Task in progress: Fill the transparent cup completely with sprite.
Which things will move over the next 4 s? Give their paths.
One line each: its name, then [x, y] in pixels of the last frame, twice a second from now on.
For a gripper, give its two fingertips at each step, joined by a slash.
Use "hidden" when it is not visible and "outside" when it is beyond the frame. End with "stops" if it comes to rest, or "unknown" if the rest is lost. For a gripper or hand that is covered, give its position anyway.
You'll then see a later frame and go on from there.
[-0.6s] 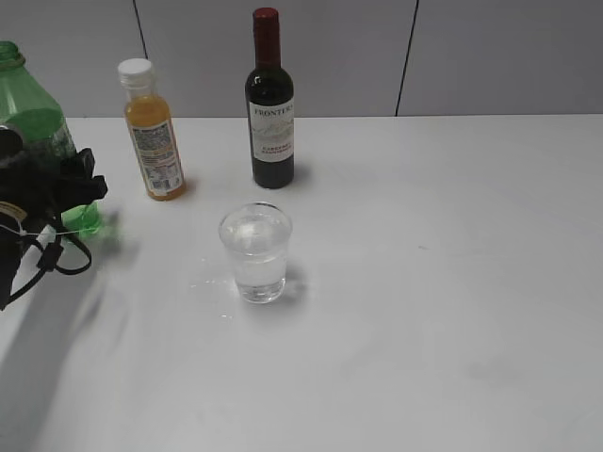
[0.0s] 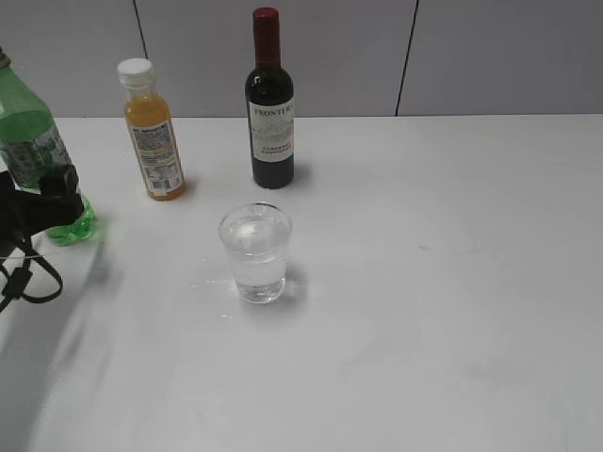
robot's left gripper: outside/[37, 188] outside/[8, 183] outside/[3, 173] outside outside outside outside outside outside

